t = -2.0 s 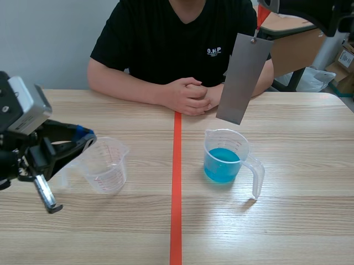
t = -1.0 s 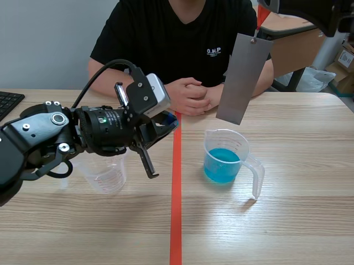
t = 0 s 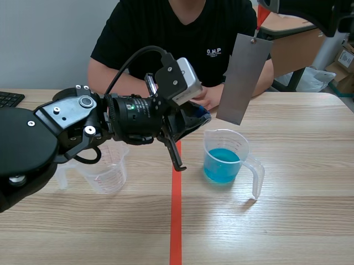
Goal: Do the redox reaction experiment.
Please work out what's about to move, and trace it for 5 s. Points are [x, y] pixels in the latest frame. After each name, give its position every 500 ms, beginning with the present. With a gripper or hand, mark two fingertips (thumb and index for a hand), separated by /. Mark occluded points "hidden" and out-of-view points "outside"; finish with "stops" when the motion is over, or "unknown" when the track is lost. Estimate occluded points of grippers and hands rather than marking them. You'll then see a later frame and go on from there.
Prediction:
metal strip with red tab: [244, 76] [244, 76] [244, 76] [244, 76] [244, 76] [244, 76] [244, 75] [231, 67] [180, 62] [136, 71] [110, 86]
robot's left gripper: [203, 125]/[203, 125] [200, 122]/[200, 122] [201, 123]/[201, 123] [200, 123]/[200, 123] [134, 134]/[134, 134] [13, 177]/[13, 177] outside outside outside stops
robot's right gripper: outside outside outside outside outside outside outside outside outside outside [37, 24]/[38, 23]

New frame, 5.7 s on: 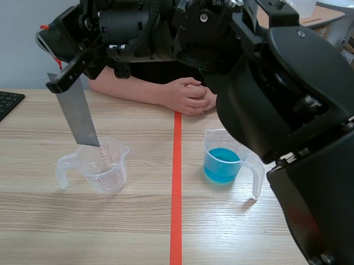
metal strip with red tab: [73, 106] [80, 125] [96, 139] [98, 147] [93, 164] [91, 170] [90, 172] stops
hand on the left: [201, 83]/[206, 91] [201, 83]/[206, 91] [201, 83]/[206, 91] [201, 83]/[206, 91] [201, 83]/[206, 92] [202, 84]/[206, 92] [203, 84]/[206, 93] [203, 84]/[207, 94] [204, 84]/[207, 94] [204, 84]/[208, 93] [198, 83]/[199, 94]
robot's left gripper: outside outside outside outside outside outside outside outside outside outside/[22, 205] [5, 118]/[46, 163]
robot's right gripper: [46, 35]/[48, 34] [53, 66]/[54, 65] [77, 91]/[78, 90] [83, 102]/[88, 96] [47, 115]/[87, 76] [47, 106]/[97, 71] [169, 75]/[215, 41] [215, 143]/[257, 92] [248, 166]/[288, 112] [248, 165]/[288, 111] [249, 163]/[290, 110]

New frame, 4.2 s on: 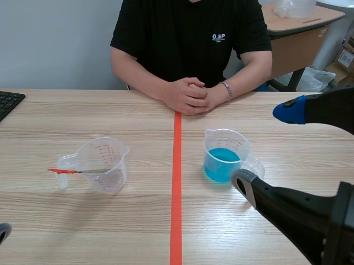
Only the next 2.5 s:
hand on the left: [204, 84]/[207, 94] [205, 84]/[208, 93] [194, 82]/[193, 95] [133, 92]/[126, 95] [72, 101]/[59, 95] [23, 109]/[6, 95]
hand on the right: [189, 86]/[191, 97] [190, 86]/[191, 97] [185, 89]/[188, 99] [183, 92]/[187, 99] [181, 95]/[186, 99] [179, 98]/[185, 99]
robot's left gripper: outside/[2, 237] outside/[28, 182] [19, 107]/[60, 150] [23, 89]/[68, 127] [33, 111]/[73, 151] [33, 120]/[73, 160]
robot's right gripper: [248, 166]/[288, 112] [248, 165]/[288, 111] [249, 163]/[290, 110] [249, 163]/[290, 110] [249, 164]/[290, 111] [251, 173]/[290, 119]

